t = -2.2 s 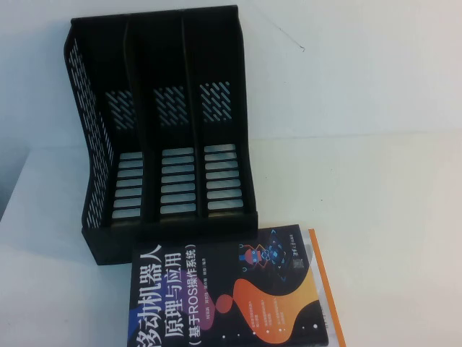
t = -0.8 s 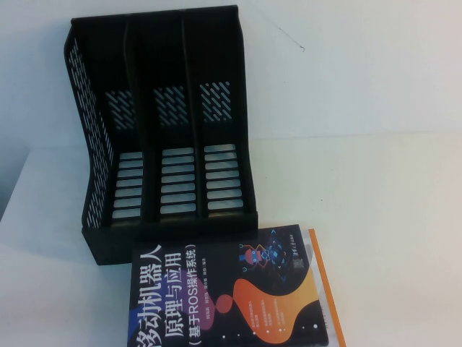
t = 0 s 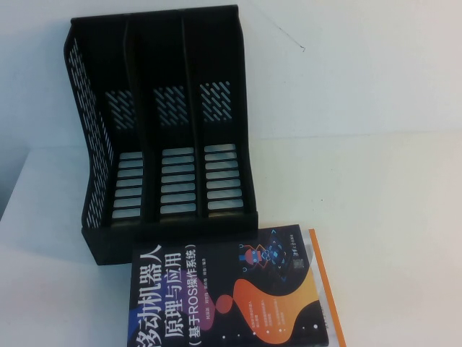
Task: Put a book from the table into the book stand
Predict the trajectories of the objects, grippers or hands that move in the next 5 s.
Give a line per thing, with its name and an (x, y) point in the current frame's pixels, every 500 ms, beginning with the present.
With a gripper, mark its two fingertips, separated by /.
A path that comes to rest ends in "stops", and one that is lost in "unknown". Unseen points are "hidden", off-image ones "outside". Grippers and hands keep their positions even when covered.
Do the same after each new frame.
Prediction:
dark book with orange and purple cover art: (222, 292) (222, 292) (222, 292) (222, 292) (217, 293) (200, 294) (191, 294) (191, 294) (191, 294) (191, 294) (195, 292)
robot's left gripper: outside (14, 302)/(14, 302) (105, 301)/(105, 301) (107, 295)/(116, 292) (107, 296)/(121, 291) (110, 303)/(131, 294) (74, 265)/(95, 256) (98, 278)/(107, 272) (108, 297)/(129, 276) (131, 309)/(147, 286) (146, 297)/(149, 290)
robot's right gripper: outside outside (400, 272)/(400, 272) (328, 287)/(328, 287) (330, 290)/(330, 290) (304, 290)/(304, 290) (324, 247)/(324, 247) outside outside outside outside

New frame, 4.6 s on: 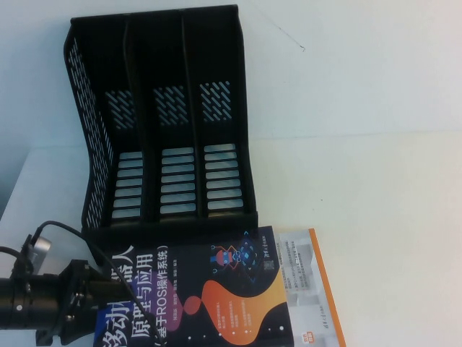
dark book with orange and purple cover art: (191, 294) (196, 291) (152, 202) (107, 113) (60, 90) (52, 100) (59, 104) (68, 112) (76, 126) (79, 136) (82, 144)
robot's left gripper: (135, 310)/(149, 288) (145, 292)/(148, 286) (124, 240)/(128, 237) (63, 95)/(67, 89) outside outside/(7, 33) (16, 50)/(22, 45) (54, 37)/(62, 34) (59, 57)/(82, 50) (26, 14)/(27, 14) outside

